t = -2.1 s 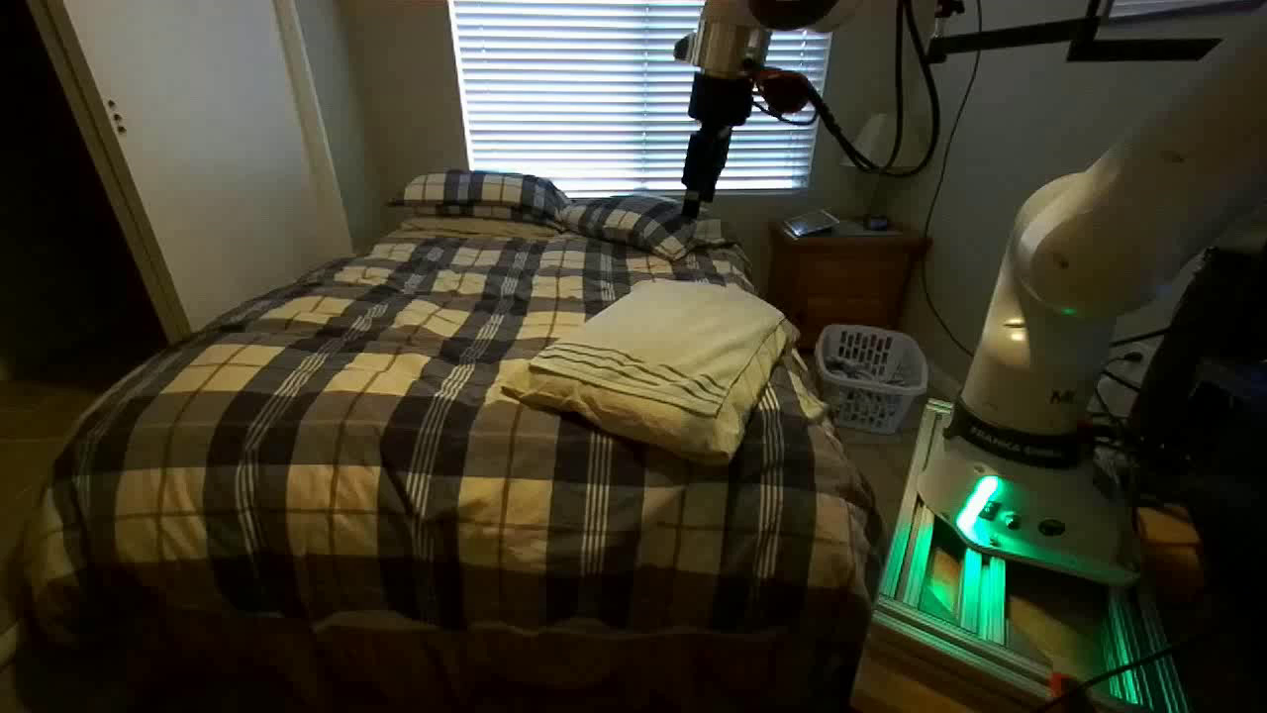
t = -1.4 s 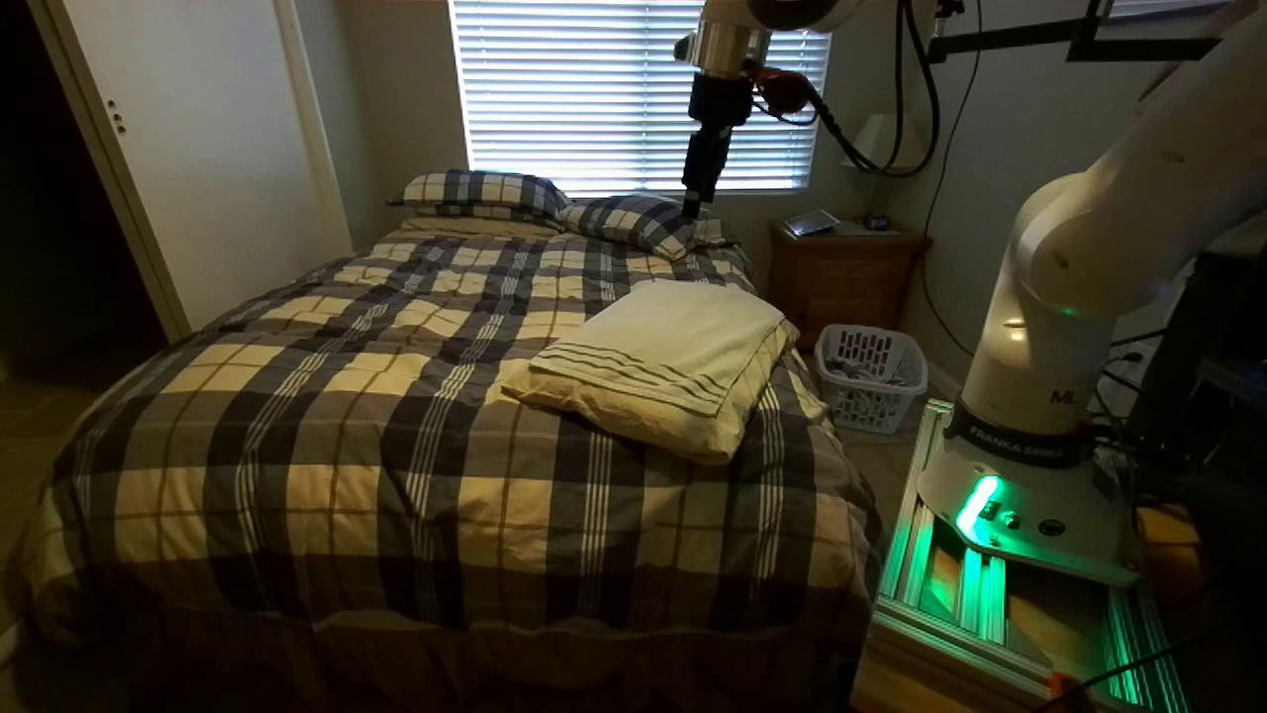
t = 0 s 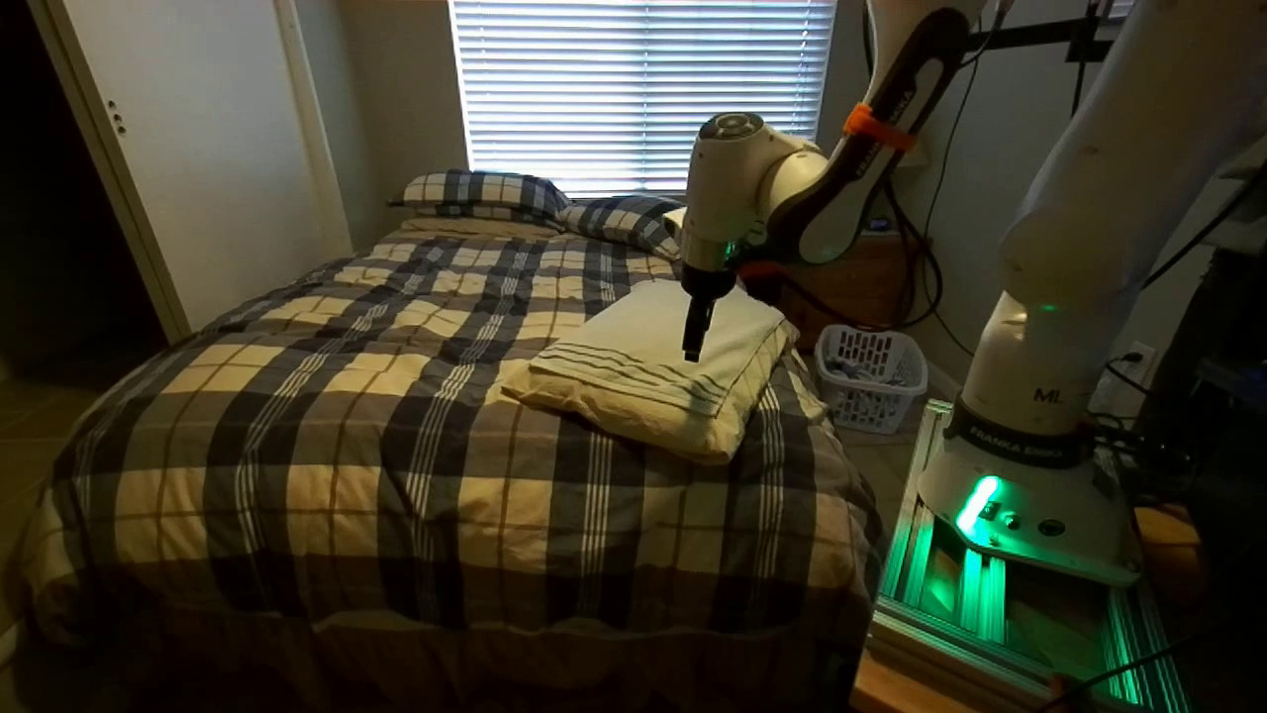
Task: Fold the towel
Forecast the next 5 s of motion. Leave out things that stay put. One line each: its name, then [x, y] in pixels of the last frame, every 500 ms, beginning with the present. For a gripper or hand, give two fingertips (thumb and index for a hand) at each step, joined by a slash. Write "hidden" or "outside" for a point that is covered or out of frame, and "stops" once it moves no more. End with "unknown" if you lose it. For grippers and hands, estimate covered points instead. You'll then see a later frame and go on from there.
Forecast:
gripper: [700, 321]/[690, 357] [719, 349]/[707, 386] [726, 375]/[719, 414] [720, 381]/[716, 419] [716, 380]/[711, 419] [713, 392]/[710, 415] [705, 391]/[704, 394] [696, 352]/[695, 355] [697, 338]/[696, 341] [697, 339]/[696, 342] [702, 296]/[701, 299]

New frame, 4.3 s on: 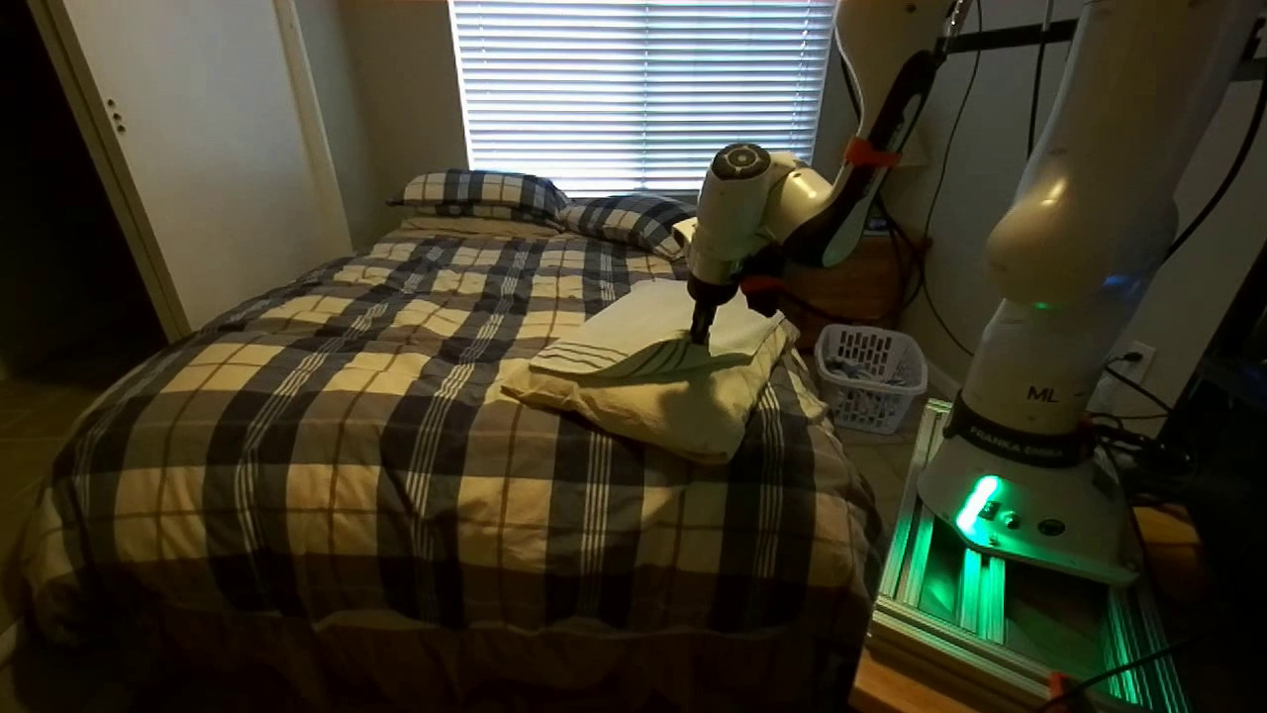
white striped towel: [665, 329] [672, 319] [679, 310] [685, 300] [685, 292] [685, 284] stops
operator's hand: outside outside outside outside outside outside outside outside [1192, 83]/[1176, 95] [1174, 97]/[1157, 108] [1150, 116]/[1131, 126]
gripper: [697, 339]/[696, 342] [698, 326]/[697, 329] [708, 262]/[706, 264] [710, 248]/[709, 251] [710, 247]/[708, 250] [711, 200]/[709, 203] [702, 198]/[700, 200] [701, 198]/[699, 200] [705, 186]/[703, 188] [700, 187]/[698, 189] [689, 196]/[688, 199]

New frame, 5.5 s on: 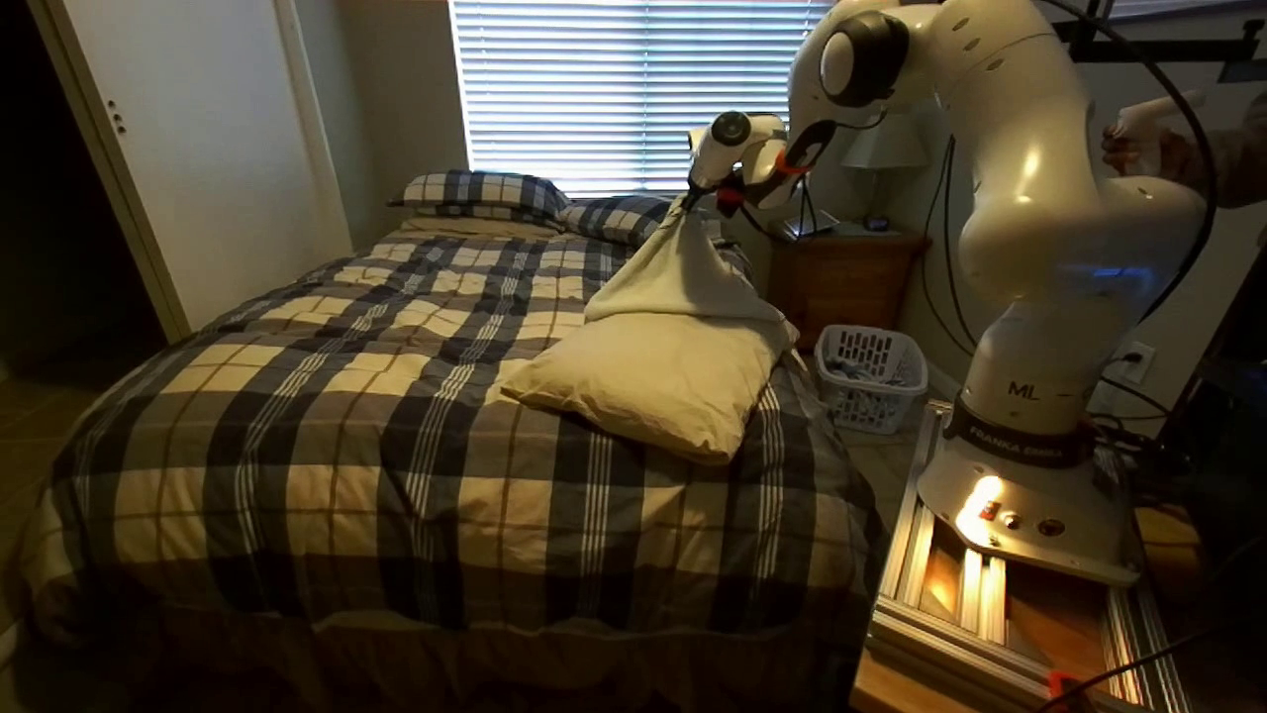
operator's hand: [1124, 137]/[1103, 145] outside outside [1225, 77]/[1204, 85] [1217, 92]/[1195, 102] [1215, 92]/[1193, 101] [1227, 75]/[1206, 83] [1231, 82]/[1208, 91] [1226, 109]/[1199, 121] [1219, 129]/[1186, 144] [1223, 112]/[1193, 124]
gripper: [690, 200]/[689, 202] [685, 202]/[684, 204] [685, 203]/[684, 205] [680, 214]/[679, 216] [680, 220]/[679, 222] [681, 223]/[673, 233] [687, 217]/[671, 238] [702, 233]/[684, 253] [736, 248]/[717, 263] [758, 269]/[740, 280] [782, 280]/[768, 289]

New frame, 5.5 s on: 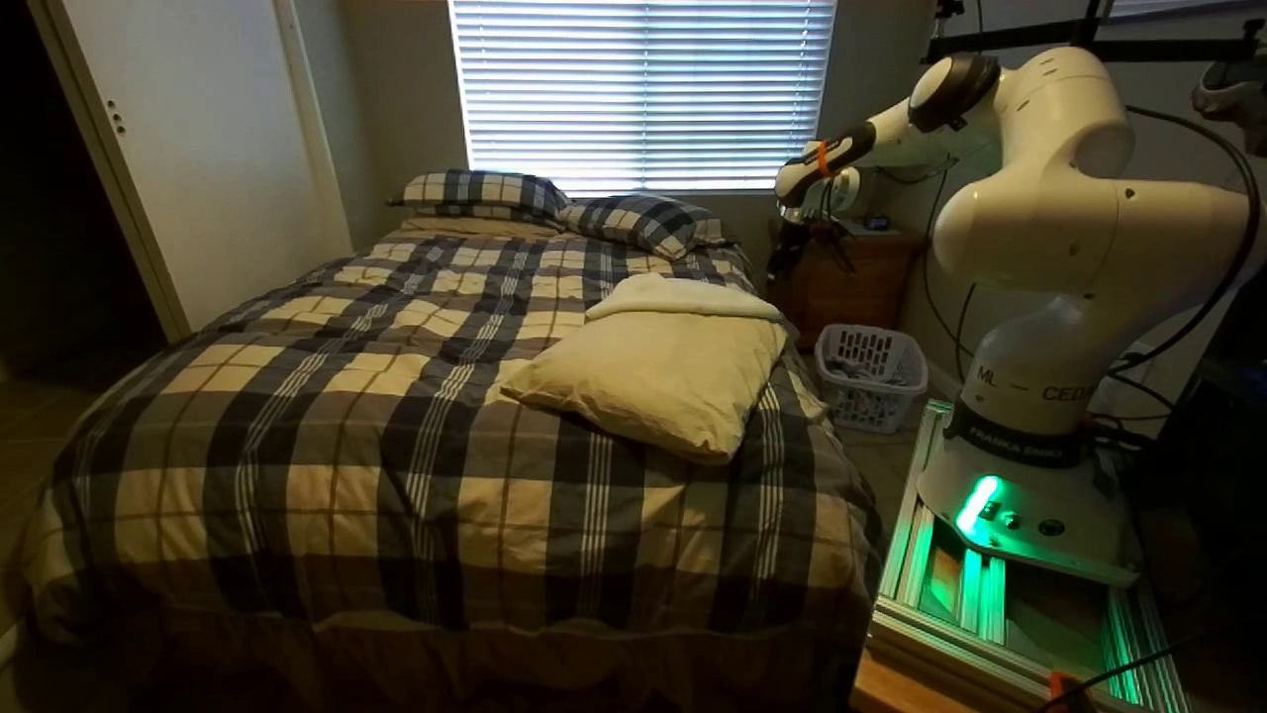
operator's hand: [1227, 93]/[1200, 103] [1204, 124]/[1170, 136] [1187, 143]/[1151, 160] [1178, 145]/[1148, 168] [1172, 149]/[1144, 172] [1179, 143]/[1150, 167] [1198, 124]/[1166, 149] [1214, 107]/[1179, 133] [1214, 96]/[1178, 115] [1208, 86]/[1172, 93] [1208, 81]/[1174, 87]
gripper: [787, 279]/[772, 287] [784, 288]/[769, 294] [784, 300]/[767, 305] [784, 311]/[765, 313] [784, 316]/[766, 316] [780, 320]/[762, 319] [767, 319]/[760, 319] [764, 309]/[759, 309] [759, 304]/[758, 305] [761, 299]/[758, 300] [760, 293]/[759, 294]

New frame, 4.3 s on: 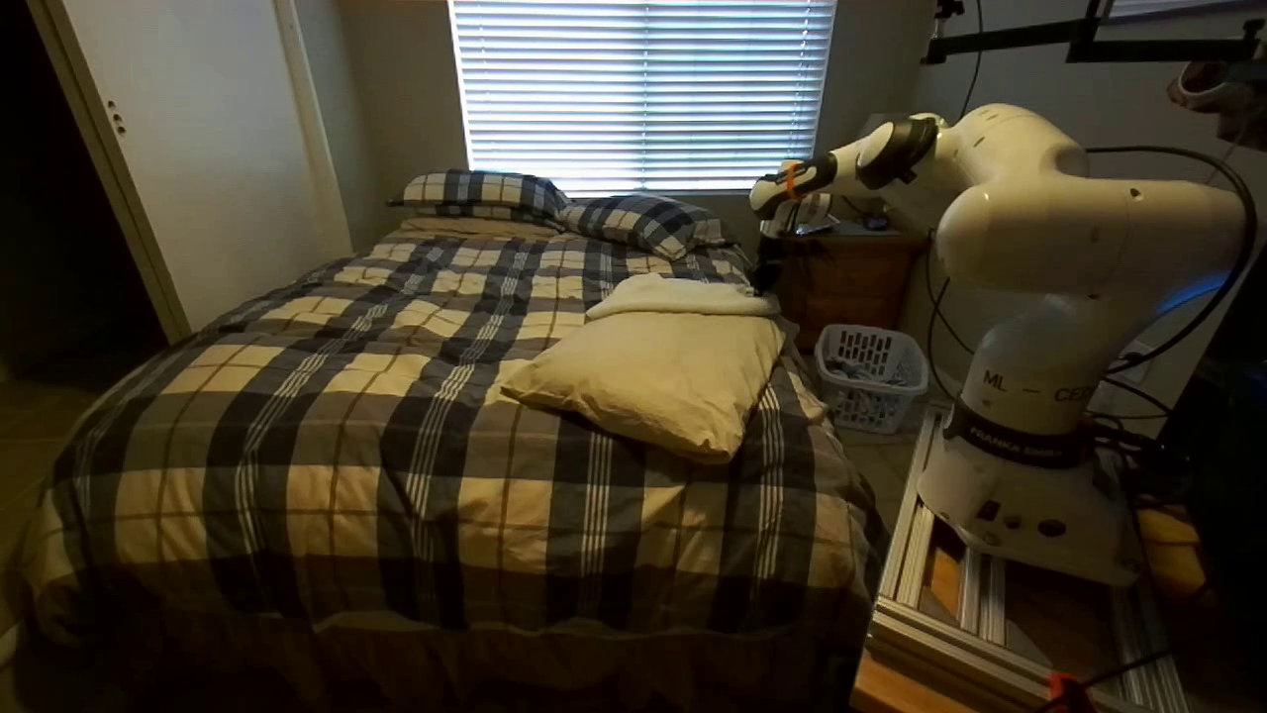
operator's hand: [1208, 87]/[1172, 95] [1208, 83]/[1173, 89] [1217, 87]/[1186, 96] [1231, 95]/[1204, 109] [1229, 91]/[1202, 103] [1257, 106]/[1241, 118] [1248, 97]/[1227, 109] [1239, 82]/[1215, 95] [1225, 58]/[1197, 71] [1210, 52]/[1178, 63] [1203, 69]/[1169, 79]
gripper: [760, 302]/[759, 302] [760, 294]/[758, 295] [758, 290]/[757, 290] [737, 275]/[736, 275] [719, 269]/[718, 270] [691, 272]/[691, 272] [666, 270]/[664, 279] [682, 253]/[677, 270] [692, 246]/[684, 258] [707, 249]/[697, 259] [696, 269]/[687, 277]

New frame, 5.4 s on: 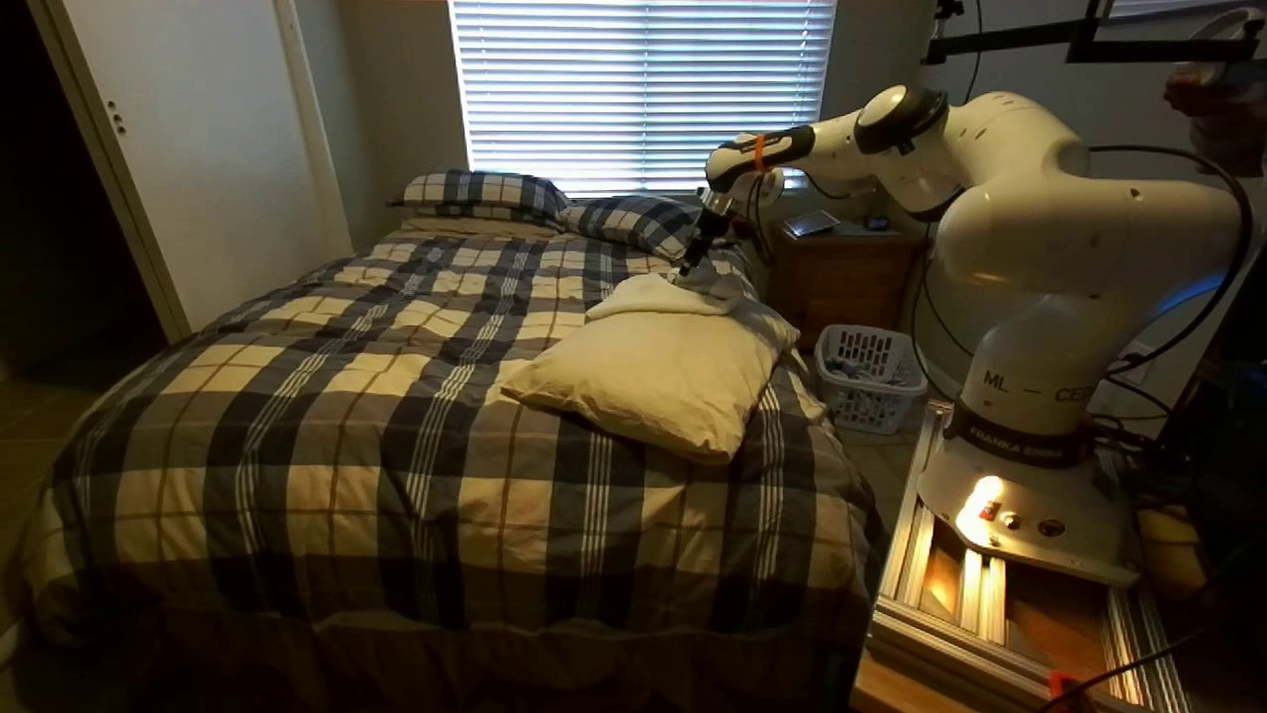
operator's hand: [1200, 77]/[1166, 89] [1205, 77]/[1174, 88] [1229, 73]/[1204, 83] outside outside outside [1262, 119]/[1244, 134] stops
gripper: [694, 270]/[685, 276] [693, 275]/[686, 278] [689, 282]/[687, 282] [677, 274]/[677, 274] [658, 276]/[658, 276] [643, 276]/[643, 276] [633, 279]/[633, 279] [625, 278]/[626, 279] [624, 270]/[627, 275] [646, 267]/[642, 272] [657, 279]/[649, 281]

